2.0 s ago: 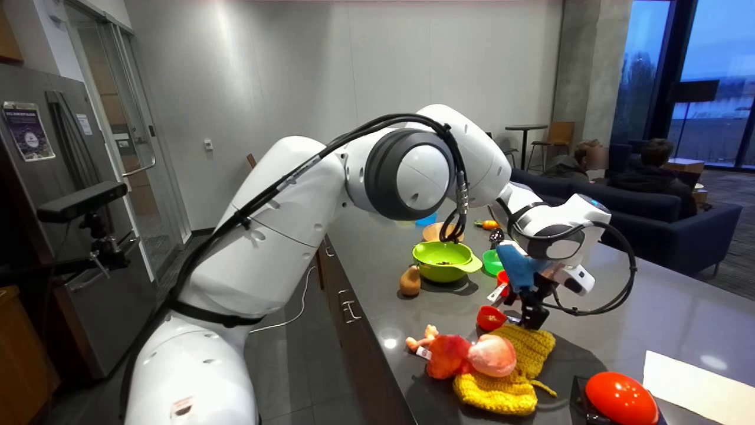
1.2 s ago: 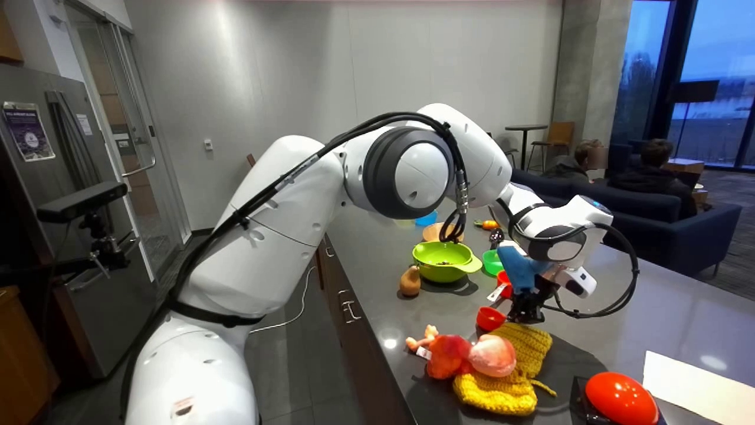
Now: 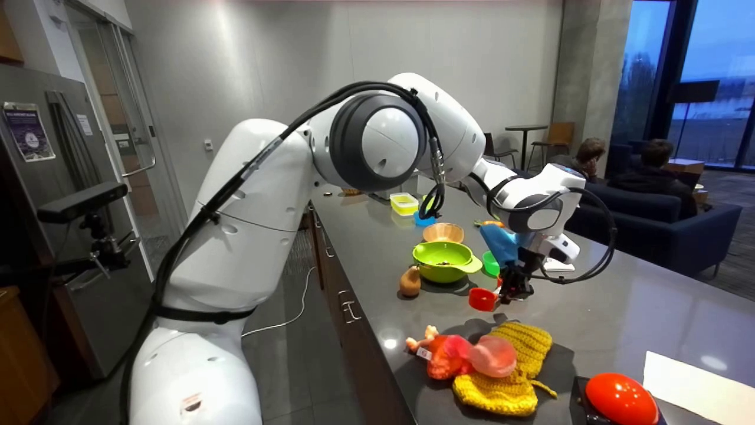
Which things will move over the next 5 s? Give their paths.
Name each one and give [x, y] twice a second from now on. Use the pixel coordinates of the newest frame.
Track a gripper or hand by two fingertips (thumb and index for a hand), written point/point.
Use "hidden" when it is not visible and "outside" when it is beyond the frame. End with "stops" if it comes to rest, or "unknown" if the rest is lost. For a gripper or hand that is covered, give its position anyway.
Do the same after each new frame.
small red measuring cup: [487, 299] [483, 290] [477, 279] [471, 267] [466, 258] [465, 259] [460, 264] [449, 271] [431, 282] [433, 286] [439, 276]
gripper: [504, 303]/[502, 298] [499, 292]/[496, 288] [496, 279]/[492, 275] [490, 271]/[487, 267] [481, 259]/[478, 255] [481, 261]/[478, 257] [479, 268]/[477, 264] [466, 271]/[463, 267] [439, 288]/[437, 285] [446, 291]/[444, 287] [453, 277]/[450, 274]

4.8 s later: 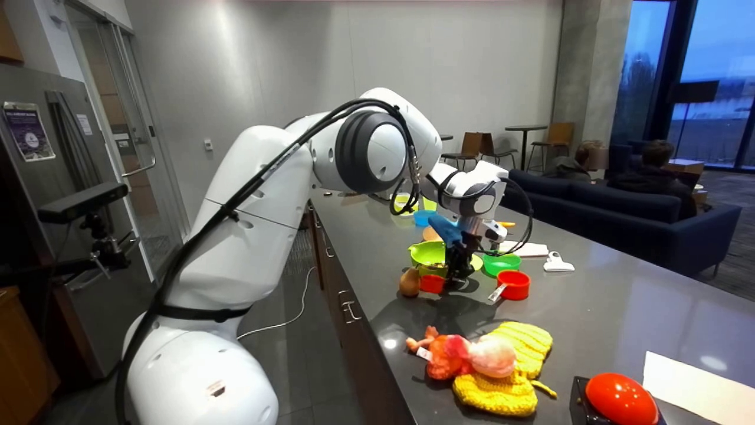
small red measuring cup: [436, 283] [443, 266] [449, 251] [464, 253] [464, 253] [455, 245] [449, 241] [444, 244] [439, 251] [437, 262] [437, 264]
human hand: outside outside [22, 240]/[18, 251] [38, 236]/[36, 249] [30, 226]/[26, 238] [26, 236]/[21, 246] [37, 251]/[31, 260] [39, 258]/[32, 268] [37, 263]/[30, 273] [31, 258]/[24, 266] outside
gripper: [450, 285]/[448, 281] [456, 265]/[453, 263] [461, 249]/[458, 247] [478, 250]/[475, 250] [479, 250]/[476, 250] [468, 243]/[465, 243] [462, 240]/[459, 238] [451, 245]/[449, 243] [447, 254]/[445, 251] [449, 255]/[445, 248] [457, 259]/[446, 247]

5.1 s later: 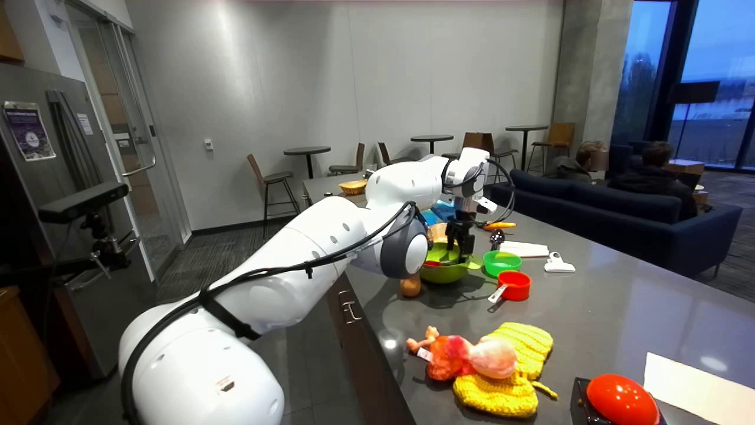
gripper: [461, 262]/[449, 250] [484, 257]/[472, 247] [509, 246]/[494, 236] [534, 256]/[515, 247] [534, 258]/[512, 249] [556, 276]/[523, 265] [578, 291]/[536, 279] [576, 293]/[536, 279] [562, 311]/[528, 292] [540, 326]/[510, 306] [534, 328]/[505, 307]

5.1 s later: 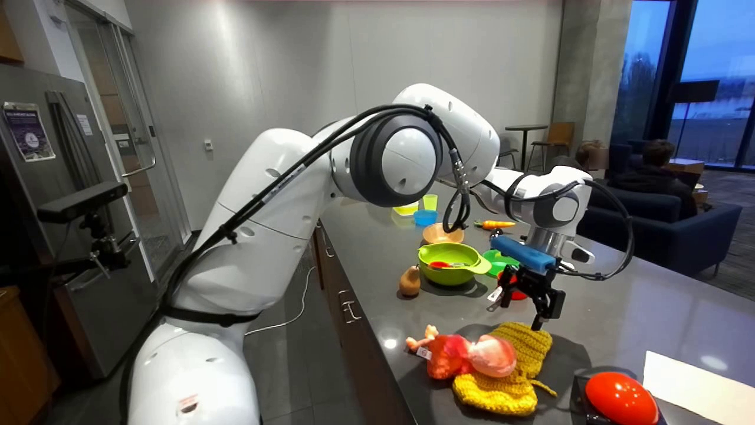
gripper: [534, 329]/[505, 308] [537, 330]/[507, 310] [544, 335]/[512, 314] [547, 343]/[515, 322] [537, 341]/[523, 332] [533, 334]/[529, 332] [535, 322]/[531, 319] [532, 311]/[528, 308] [511, 312]/[508, 309] [493, 327]/[491, 323] [481, 346]/[480, 341]

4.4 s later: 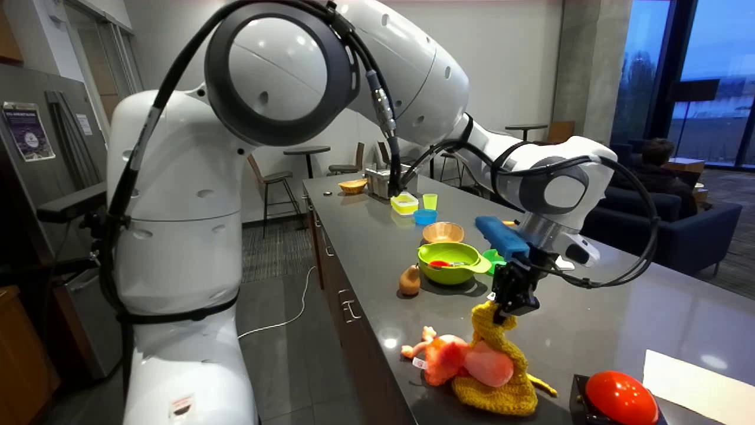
yellow knitted cloth: [497, 364] [495, 369] [493, 374] [491, 377] [490, 379] [490, 378] [489, 373] stops
gripper: [496, 324]/[493, 320] [483, 341]/[482, 337] [474, 362]/[475, 357] [464, 365]/[467, 361] [461, 367]/[465, 359] [461, 374]/[474, 348] [480, 378]/[490, 341] [504, 368]/[507, 330] [522, 357]/[519, 321] stops

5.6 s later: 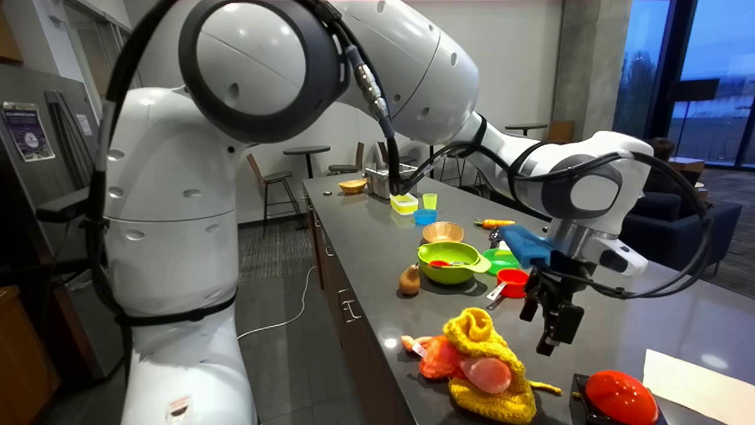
gripper: [544, 354]/[526, 323] [584, 343]/[553, 315] [623, 357]/[583, 326] [640, 378]/[606, 349] [636, 375]/[627, 368] [631, 372]/[631, 371] [629, 375]/[628, 375] stops

